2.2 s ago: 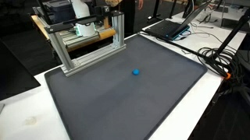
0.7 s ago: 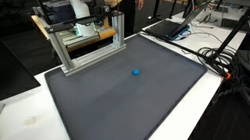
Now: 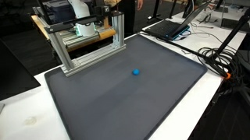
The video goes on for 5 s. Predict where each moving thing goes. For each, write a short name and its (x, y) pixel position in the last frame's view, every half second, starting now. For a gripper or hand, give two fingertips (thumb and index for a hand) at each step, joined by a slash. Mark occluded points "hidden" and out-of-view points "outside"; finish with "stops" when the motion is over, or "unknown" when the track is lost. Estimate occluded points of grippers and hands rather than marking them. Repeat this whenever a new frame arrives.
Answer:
wooden roller: (107, 30) (107, 30) (107, 30) (107, 30) (107, 30) (107, 30) (107, 30) (107, 30) (108, 30) (113, 29) (124, 27)
gripper: outside (99, 0)/outside (98, 4)/(113, 4) (98, 8)/(112, 7) (97, 11)/(111, 9) (97, 11)/(111, 9) (97, 11)/(111, 9) (101, 12)/(109, 11) (101, 13)/(108, 12) (106, 10)/(113, 10) (119, 7)/(125, 7)

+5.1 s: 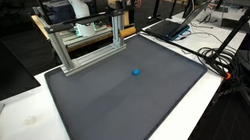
wooden roller: (127, 27) (130, 28) (133, 28) (137, 39) (139, 49) (137, 56) (138, 60) (136, 62) (136, 63) (137, 64) (139, 65)
human hand: (137, 6)/(138, 9) (139, 6)/(139, 9) (140, 6)/(141, 10) outside outside outside outside outside (122, 1)/(126, 2) (122, 2)/(126, 3) (121, 3)/(126, 4)
gripper: (123, 7)/(129, 6) (128, 7)/(134, 6) (129, 9)/(135, 8) (134, 19)/(141, 17) (136, 31)/(143, 29) (134, 39)/(141, 37) (135, 44)/(141, 41) (133, 47)/(140, 45) (133, 48)/(140, 46) (135, 48)/(142, 46) (136, 50)/(143, 48)

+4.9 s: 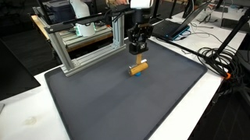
wooden roller: (139, 65) (138, 66) (138, 66) (139, 67) (139, 68) (141, 69) (142, 71) (143, 72) (145, 60) (147, 51) (142, 56)
human hand: (121, 3)/(126, 4) (120, 3)/(125, 5) (120, 5)/(125, 7) (121, 5)/(126, 8) (122, 5)/(126, 8) (124, 5)/(128, 9) (126, 5)/(129, 9) (127, 5)/(130, 10) (133, 5)/(135, 9) (139, 5)/(139, 9) outside
gripper: (136, 50)/(143, 47) (136, 51)/(142, 49) (136, 51)/(142, 49) (136, 51)/(142, 49) (138, 52)/(144, 50) (139, 53)/(145, 51) (140, 54)/(146, 52) (142, 57)/(148, 55) (151, 49)/(156, 47) (148, 31)/(152, 28) (146, 32)/(149, 30)

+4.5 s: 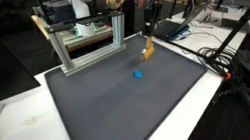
wooden roller: (147, 50) (142, 56) (137, 61) (141, 67) (141, 70) (141, 71) (140, 71) (138, 70) (134, 71) (132, 71) (137, 69)
gripper: (149, 31)/(153, 29) (146, 32)/(150, 30) (139, 42)/(140, 38) (142, 52)/(142, 47) (142, 57)/(142, 52) (142, 57)/(141, 52) (142, 57)/(141, 52) (141, 57)/(140, 52) (137, 57)/(136, 52) (137, 58)/(136, 53) (140, 56)/(139, 51)

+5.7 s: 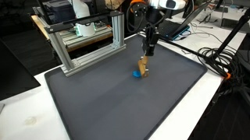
blue play dough: (137, 73) (137, 73) (137, 73) (137, 73) (137, 74) (136, 74) (136, 74) (136, 74) (136, 74) (136, 74) (130, 73)
wooden roller: (143, 66) (141, 69) (140, 71) (140, 71) (140, 71) (139, 71) (139, 71) (138, 71) (138, 71) (137, 71) (132, 71)
gripper: (149, 50)/(147, 46) (146, 54)/(144, 50) (145, 56)/(144, 51) (145, 56)/(144, 52) (144, 56)/(143, 52) (144, 56)/(143, 52) (143, 57)/(142, 52) (142, 57)/(142, 52) stops

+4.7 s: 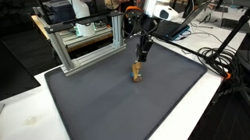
blue play dough: (136, 74) (127, 73) (119, 71) (121, 72) (123, 72) (123, 73) (124, 73) stops
wooden roller: (137, 71) (129, 72) (122, 72) (127, 70) (132, 68) (133, 65) (130, 63) (129, 62) (126, 64) (125, 69) (126, 72)
human hand: (123, 1)/(126, 2) (130, 2)/(132, 4) (137, 3)/(137, 7) outside outside outside outside outside outside outside outside
gripper: (142, 56)/(140, 52) (140, 56)/(139, 52) (131, 60)/(129, 55) (132, 59)/(130, 54) (140, 52)/(138, 48) (144, 45)/(142, 42) (134, 45)/(137, 42) (130, 46)/(136, 43) (126, 47)/(132, 45) (124, 56)/(131, 54) (123, 58)/(130, 56)

